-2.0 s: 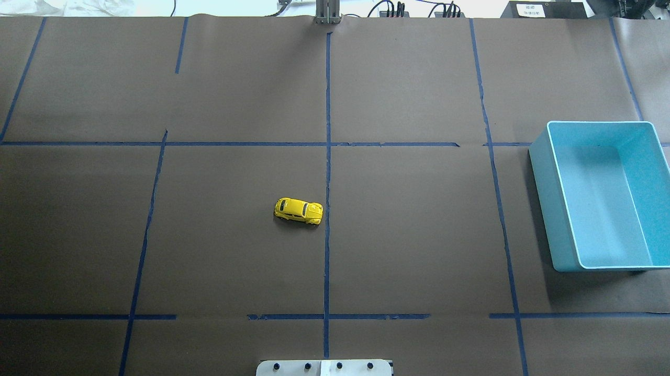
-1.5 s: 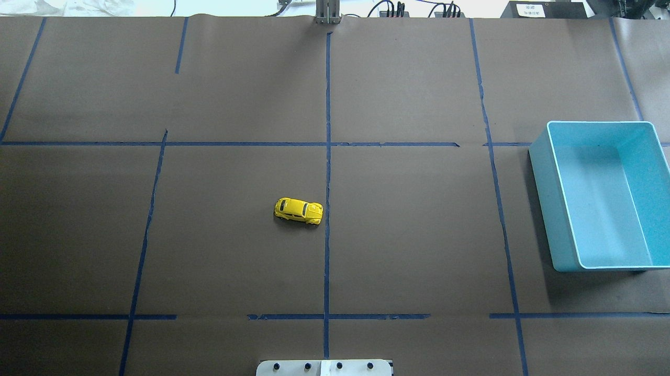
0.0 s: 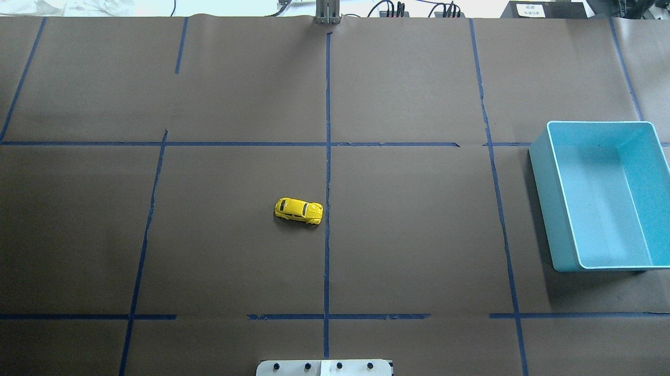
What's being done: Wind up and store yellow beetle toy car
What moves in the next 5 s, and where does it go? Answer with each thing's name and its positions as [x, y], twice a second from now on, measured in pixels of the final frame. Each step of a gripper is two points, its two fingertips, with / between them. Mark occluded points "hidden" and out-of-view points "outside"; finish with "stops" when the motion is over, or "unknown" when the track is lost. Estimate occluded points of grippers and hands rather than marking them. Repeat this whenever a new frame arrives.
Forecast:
robot's left gripper: outside [55, 114]/[84, 143] [164, 146]/[183, 182] [234, 167]/[248, 208] [268, 175]/[280, 219] [278, 173]/[284, 218] [282, 171]/[273, 216] [281, 176]/[270, 217] [287, 179]/[276, 218] [296, 183]/[285, 220] [299, 189]/[288, 226]

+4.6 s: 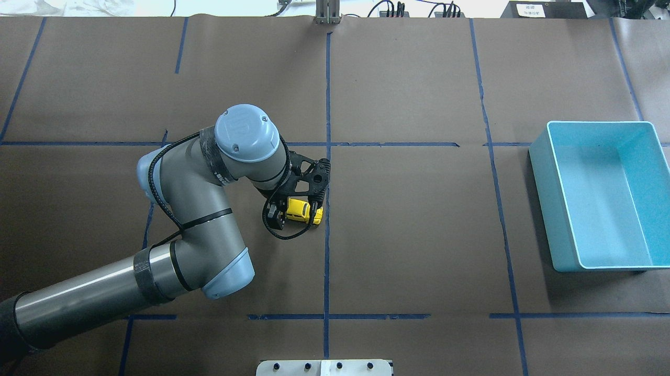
yellow beetle toy car: [298, 211] [298, 211] [298, 211] [298, 211] [299, 211] [302, 209] [309, 206] stops
robot's left gripper: [297, 184]/[286, 222] [299, 190]/[288, 226] [301, 191]/[291, 227] [306, 192]/[296, 224] [304, 201]/[300, 218] [307, 199]/[305, 218] [312, 197]/[310, 215] stops

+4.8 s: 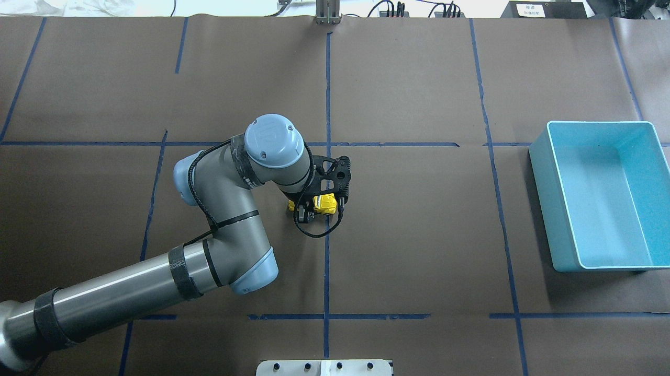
yellow beetle toy car: [312, 205] [311, 205] [310, 205] [309, 205] [307, 205] [304, 206] [302, 206] [297, 206] [292, 206] [288, 207] [285, 207]
robot's left gripper: [316, 195]/[314, 213] [315, 195]/[313, 213] [314, 196]/[312, 214] [313, 196]/[310, 214] [311, 196]/[309, 214] [309, 196]/[306, 214] [306, 196]/[304, 214] [302, 196]/[299, 214] [297, 197]/[294, 214] [294, 197]/[291, 215] [289, 198]/[287, 216]

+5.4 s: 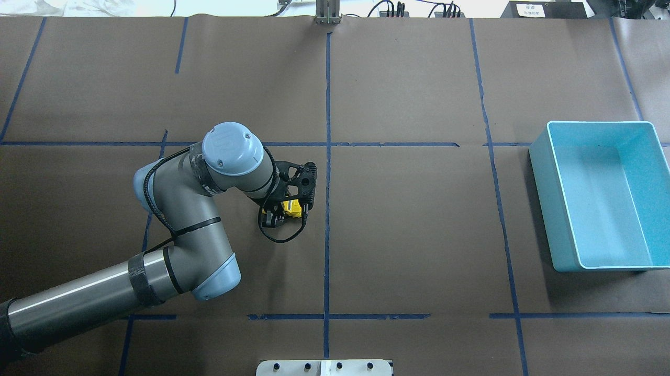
yellow beetle toy car: [283, 208] [279, 209] [274, 210] [271, 211] [268, 212] [266, 213] [264, 213] [291, 216] [341, 221] [437, 229] [474, 233]
robot's left gripper: [287, 199]/[284, 217] [283, 200]/[280, 218] [278, 201]/[275, 219] [276, 202]/[273, 220] [272, 203]/[269, 221] [269, 204]/[266, 223] [268, 205]/[265, 223] [268, 195]/[262, 232] [269, 195]/[262, 232] [268, 194]/[262, 231] [267, 189]/[260, 227]

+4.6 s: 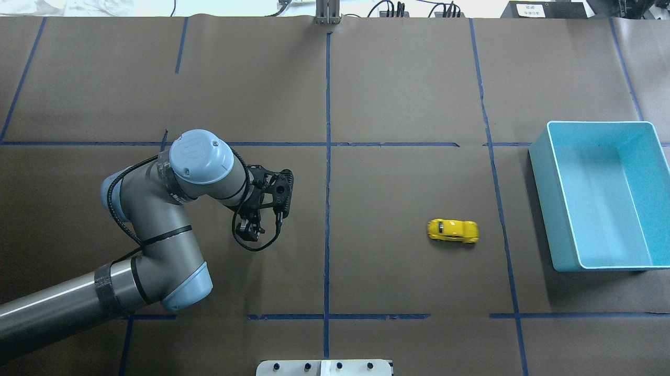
yellow beetle toy car: [452, 231] [478, 233] [504, 235] [522, 237] stops
robot's left gripper: [268, 193]/[262, 231] [264, 188]/[257, 226] [212, 159]/[209, 200] [105, 101]/[114, 140] outside outside outside stops
robot's right gripper: outside outside outside outside outside [643, 167]/outside [580, 211]/[599, 167] [560, 231]/[566, 184] [534, 240]/[535, 197] [529, 245]/[528, 205] [528, 252]/[526, 213]

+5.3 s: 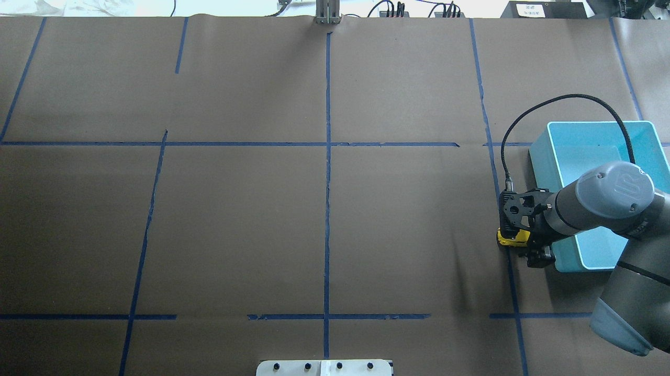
yellow beetle toy car: [522, 237] [522, 237] [522, 237] [516, 239] [526, 229] [569, 216] [631, 210] [630, 195] [605, 197] [591, 209] [591, 210]
robot's right gripper: [526, 255]/[523, 216] [527, 259]/[524, 220] [528, 258]/[525, 223] [519, 249]/[517, 230] [522, 237]/[521, 215] [593, 228]/[588, 204] [655, 220]/[647, 198] [633, 202]/[627, 182] [596, 210]/[591, 191] [594, 217]/[589, 199] [594, 220]/[590, 201]

